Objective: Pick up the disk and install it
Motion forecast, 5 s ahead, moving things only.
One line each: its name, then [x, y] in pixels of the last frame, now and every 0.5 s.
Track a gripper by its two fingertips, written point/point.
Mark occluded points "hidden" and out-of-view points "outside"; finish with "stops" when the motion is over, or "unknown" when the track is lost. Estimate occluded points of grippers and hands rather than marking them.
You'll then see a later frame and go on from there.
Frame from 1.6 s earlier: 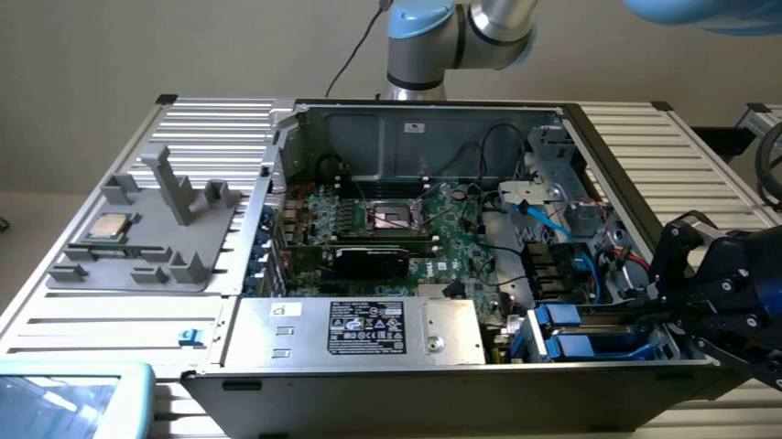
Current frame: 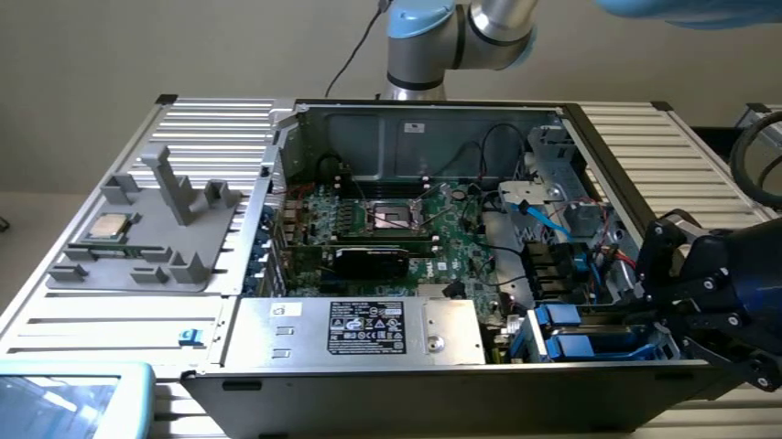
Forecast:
gripper: [631, 315]/[627, 308] [628, 312]/[624, 306] [632, 324]/[627, 317] [631, 325]/[626, 319] [632, 329]/[628, 322] [636, 324]/[631, 318] [640, 319]/[635, 312] [644, 325]/[638, 318] [652, 343]/[646, 336] [654, 349]/[648, 342] [655, 351]/[649, 344]

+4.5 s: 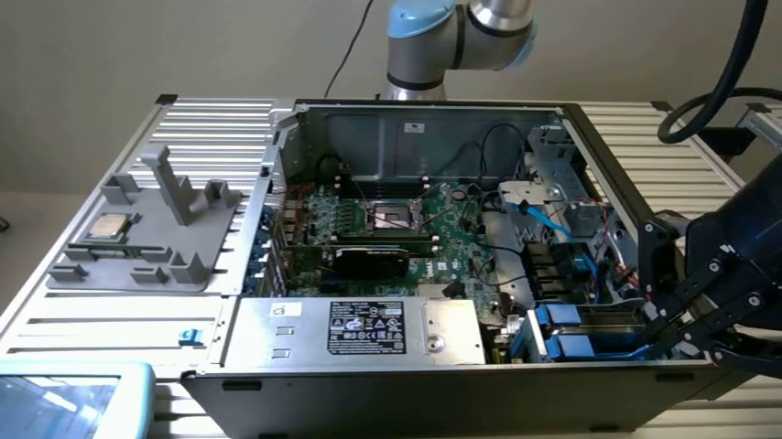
gripper: [654, 349]/[648, 342] [655, 351]/[649, 344] [652, 348]/[646, 341] [643, 337]/[637, 331] stops

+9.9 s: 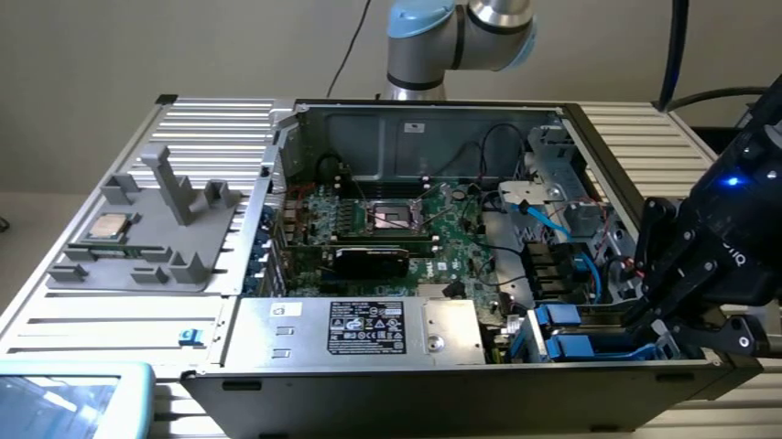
gripper: [639, 336]/[635, 328] [635, 328]/[632, 321] [630, 316]/[626, 310] [629, 315]/[626, 309] [629, 315]/[626, 309] [629, 315]/[626, 309] [626, 309]/[623, 303] [627, 310]/[623, 304] [622, 313]/[619, 307] stops

